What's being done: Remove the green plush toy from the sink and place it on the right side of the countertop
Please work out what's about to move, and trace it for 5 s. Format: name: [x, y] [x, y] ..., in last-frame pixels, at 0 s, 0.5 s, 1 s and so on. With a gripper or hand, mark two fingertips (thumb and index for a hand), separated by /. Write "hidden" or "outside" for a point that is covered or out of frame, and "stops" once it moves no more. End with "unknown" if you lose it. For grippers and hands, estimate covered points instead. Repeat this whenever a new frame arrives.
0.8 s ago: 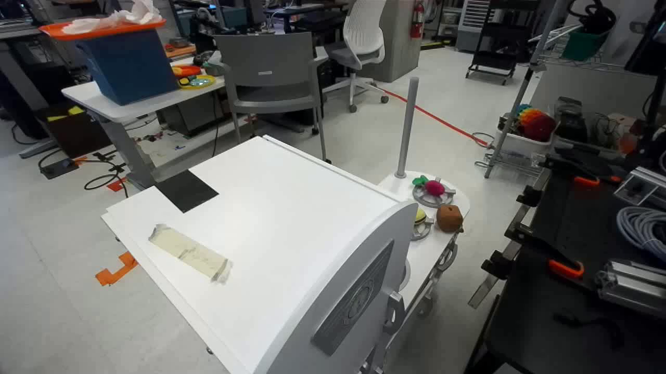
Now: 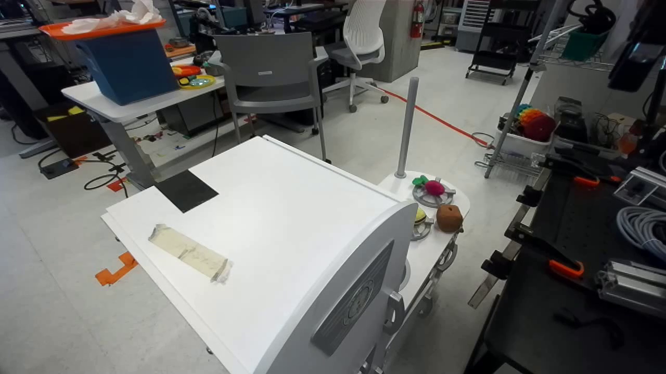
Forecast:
green plush toy: hidden hidden hidden hidden hidden hidden hidden hidden hidden [402, 266] [409, 246]
human hand: outside outside [647, 60]/[632, 69] [633, 121]/[620, 130] outside outside outside outside outside outside outside
gripper: [619, 77]/[620, 86] [521, 110]/[500, 133] [448, 165]/[426, 186] [417, 207]/[396, 228] [400, 249]/[382, 271] [388, 261]/[373, 285] [383, 265]/[375, 277] [383, 271]/[381, 275] [392, 273]/[390, 277] [403, 262]/[400, 266] [405, 237]/[400, 239]

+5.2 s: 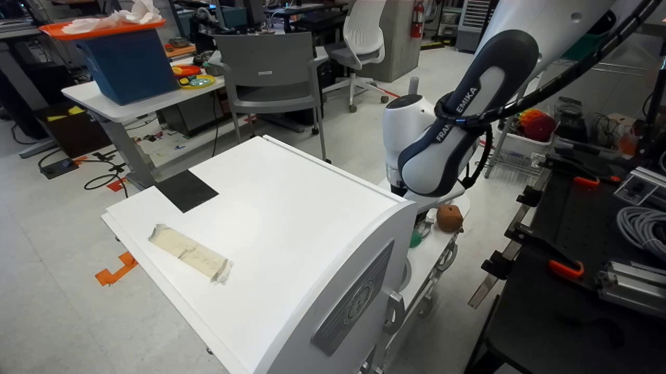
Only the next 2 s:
green plush toy: [411, 237] [416, 242] [422, 246] [434, 247] [433, 248]
gripper: [412, 232]/[408, 234] [426, 239]/[421, 241] [427, 239]/[416, 244] [451, 229]/[430, 250] [441, 214]/[422, 238]

